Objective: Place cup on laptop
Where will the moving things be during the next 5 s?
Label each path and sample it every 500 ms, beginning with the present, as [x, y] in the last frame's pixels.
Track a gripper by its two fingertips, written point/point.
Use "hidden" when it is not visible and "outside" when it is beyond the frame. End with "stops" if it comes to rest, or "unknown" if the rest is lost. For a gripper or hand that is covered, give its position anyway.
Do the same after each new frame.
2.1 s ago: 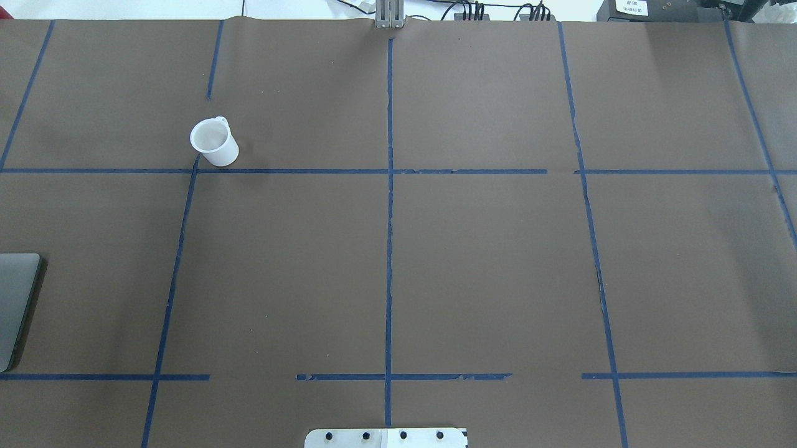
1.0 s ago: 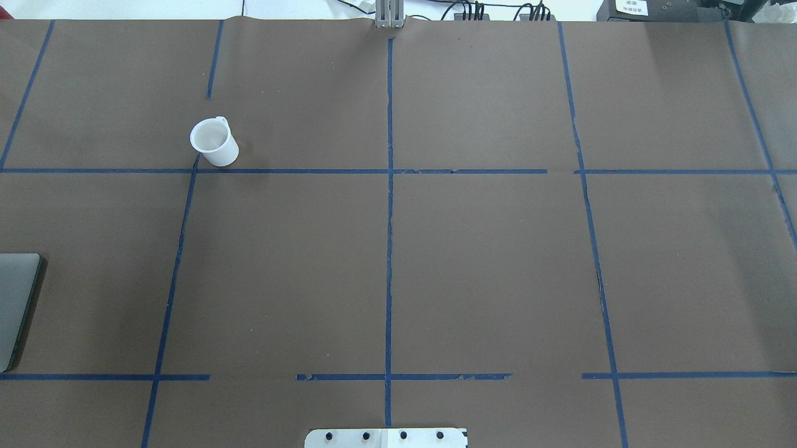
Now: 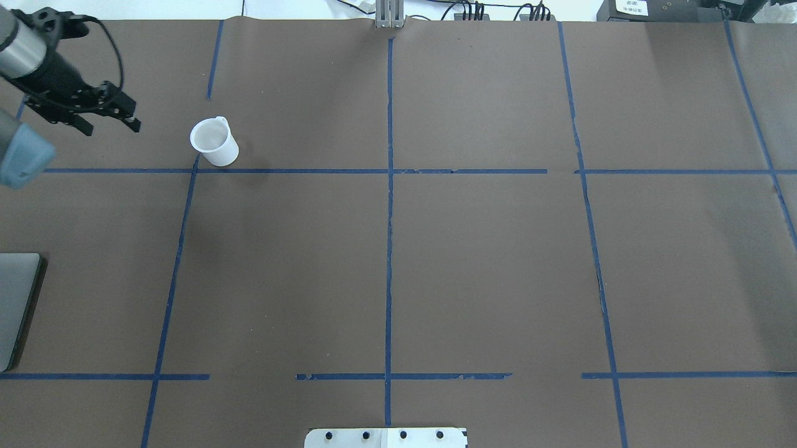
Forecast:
white cup: [214, 141] [214, 141] [214, 141] [214, 141] [204, 134] [124, 164] [22, 205] hidden hidden hidden hidden
black robot gripper: [91, 133]/[138, 128] [162, 114]/[208, 111] [192, 122]/[230, 120] [215, 122]/[229, 122] [207, 114]/[217, 114] outside outside outside outside outside outside

